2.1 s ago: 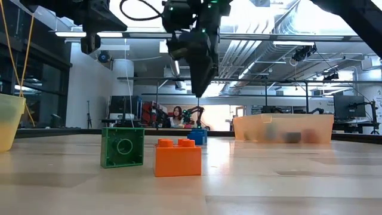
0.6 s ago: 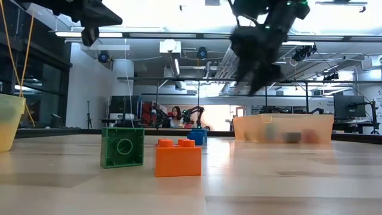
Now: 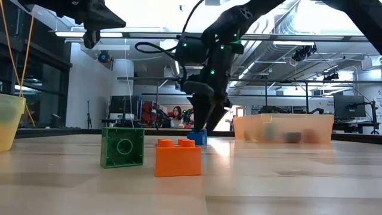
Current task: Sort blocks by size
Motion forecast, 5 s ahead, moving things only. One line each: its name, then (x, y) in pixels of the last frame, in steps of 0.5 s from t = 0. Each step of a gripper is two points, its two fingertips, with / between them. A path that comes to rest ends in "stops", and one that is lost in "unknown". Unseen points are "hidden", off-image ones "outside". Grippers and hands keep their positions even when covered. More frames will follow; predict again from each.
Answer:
light blue toy block: (199, 136) (200, 136) (238, 115) (275, 93) hidden hidden hidden hidden hidden hidden hidden
robot's left gripper: (126, 26)/(126, 26) (126, 26)/(126, 26) (126, 27)/(126, 27) (127, 29)/(127, 29) (131, 40)/(131, 40) stops
robot's right gripper: (196, 133)/(207, 134) (196, 141)/(205, 140) (193, 140)/(198, 140) (270, 91)/(274, 90) (271, 89)/(283, 90) (213, 61)/(222, 74) (186, 107)/(190, 109) (180, 114)/(187, 117) (169, 98)/(176, 103) (183, 112)/(195, 115) (187, 121)/(192, 122)

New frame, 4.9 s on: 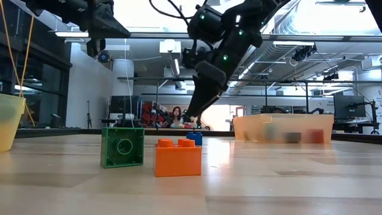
green toy block: (122, 148) (122, 148) (122, 148) (122, 148) (122, 148) (122, 148) (122, 148) (122, 148) (119, 147) (181, 120) (249, 97)
orange toy block: (178, 159) (178, 159) (178, 159) (178, 159) (178, 159) (178, 159) (178, 159) (178, 159) (187, 154) stops
robot's left gripper: (130, 37)/(130, 37) (129, 39)/(129, 39) (129, 39)/(129, 39) (128, 40)/(128, 40) (127, 42)/(127, 42) stops
robot's right gripper: (186, 115)/(192, 116) (189, 146)/(194, 143) (190, 144)/(192, 142) (248, 99)/(251, 96) (279, 94)/(290, 94) (218, 31)/(225, 50) (169, 41)/(168, 59) (134, 118)/(121, 122) (121, 169)/(114, 158) (156, 120)/(155, 119) (266, 95)/(268, 94)

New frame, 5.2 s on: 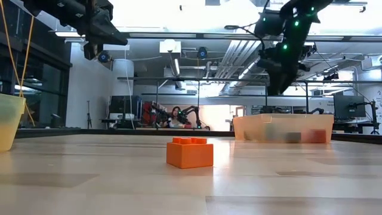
orange toy block: (190, 153) (190, 153) (190, 153) (190, 153) (190, 153) (190, 153) (200, 140) (252, 85) hidden hidden hidden
robot's left gripper: (127, 44)/(127, 44) (127, 44)/(127, 44) (127, 44)/(127, 44) (127, 46)/(127, 46) (124, 48)/(124, 48) (123, 49)/(123, 49) (129, 40)/(129, 40) (136, 31)/(136, 31) (139, 9)/(139, 9) outside (111, 23)/(111, 23)
robot's right gripper: (273, 94)/(278, 94) (252, 91)/(266, 96) (230, 56)/(242, 78) (202, 37)/(181, 66) (201, 162)/(179, 153) (203, 179)/(172, 161) (183, 158)/(175, 152) (241, 81)/(242, 80) (269, 93)/(280, 92) (260, 89)/(276, 91) (252, 80)/(269, 93)

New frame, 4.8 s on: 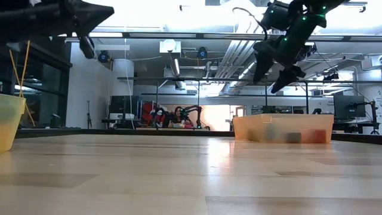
robot's left gripper: (116, 9)/(116, 9) (108, 34)/(108, 34) (109, 55)/(109, 55) (109, 55)/(109, 55) (101, 47)/(101, 47) (101, 56)/(101, 56) stops
robot's right gripper: (254, 85)/(272, 93) (266, 70)/(282, 84) (273, 64)/(274, 70) (281, 10)/(281, 11) (297, 19)/(297, 19) (293, 33)/(293, 33) (302, 90)/(302, 90) (305, 42)/(305, 42) (303, 45)/(303, 45) (303, 52)/(303, 52) (303, 52)/(303, 52)

